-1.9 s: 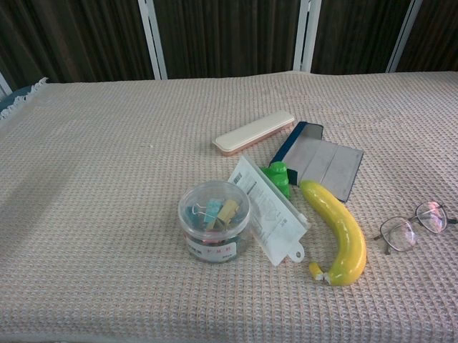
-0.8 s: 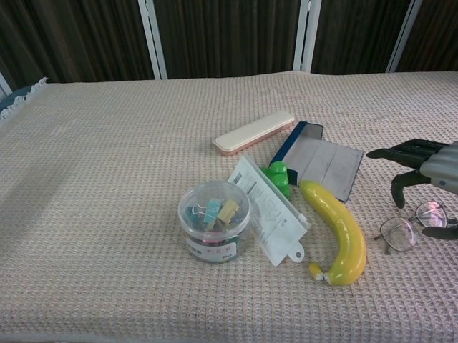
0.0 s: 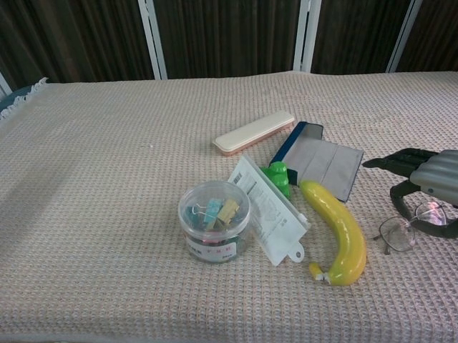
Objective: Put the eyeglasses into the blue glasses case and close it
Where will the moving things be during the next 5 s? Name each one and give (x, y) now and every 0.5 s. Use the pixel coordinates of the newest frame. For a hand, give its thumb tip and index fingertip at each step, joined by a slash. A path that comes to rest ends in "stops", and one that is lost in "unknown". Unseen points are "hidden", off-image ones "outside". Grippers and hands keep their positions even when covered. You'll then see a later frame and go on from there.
wire-rimmed eyeglasses: (414, 227) (407, 206) (385, 170) (356, 156) (327, 161) (312, 160) (306, 160) (302, 160) (303, 160) (303, 160) (295, 158)
silver and black robot hand: (412, 223)/(409, 218) (409, 203)/(406, 199) (386, 168)/(384, 164) (357, 153)/(355, 150) (328, 157)/(325, 155) (313, 157)/(310, 155) (307, 157)/(304, 154) (302, 155)/(299, 152) (309, 156)/(288, 136) (303, 158)/(285, 136) (294, 157)/(282, 138)

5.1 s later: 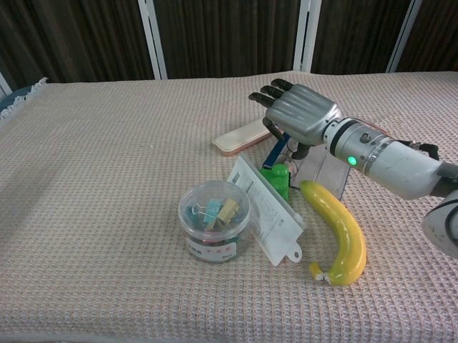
wire-rimmed eyeglasses: (293, 157) (289, 155) (289, 155) (289, 155) (289, 155) (285, 154) (275, 149) (261, 143) (251, 137) (246, 134) (247, 135)
blue glasses case: (309, 161) (309, 161) (309, 161) (309, 161) (309, 161) (304, 159) (293, 151) (274, 144) (260, 138) (253, 134) (254, 134)
long cream and pink box: (254, 133) (254, 133) (254, 133) (254, 133) (254, 133) (254, 133) (250, 132) (244, 129) (234, 125) (230, 122) (230, 122)
silver and black robot hand: (293, 156)/(281, 139) (298, 152)/(286, 131) (359, 168)/(331, 139) (364, 176)/(348, 160) (351, 182)/(337, 168) (343, 178)/(331, 168) (330, 164)/(319, 151) (310, 154)/(301, 143) (292, 148)/(288, 138) (281, 137)/(279, 130) (280, 140)/(279, 134)

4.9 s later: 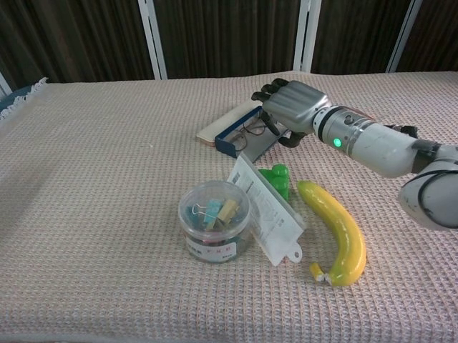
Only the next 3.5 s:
wire-rimmed eyeglasses: (246, 134) (262, 139) (317, 159) (356, 179) hidden hidden hidden hidden
blue glasses case: (253, 134) (269, 138) (327, 158) (365, 175) (366, 176) (359, 173) stops
silver and black robot hand: (279, 140)/(278, 134) (297, 143)/(296, 139) (364, 159)/(361, 153) (399, 170)/(398, 165) (375, 165)/(371, 159) (358, 162)/(353, 153) (356, 160)/(327, 136) (402, 153)/(379, 118)

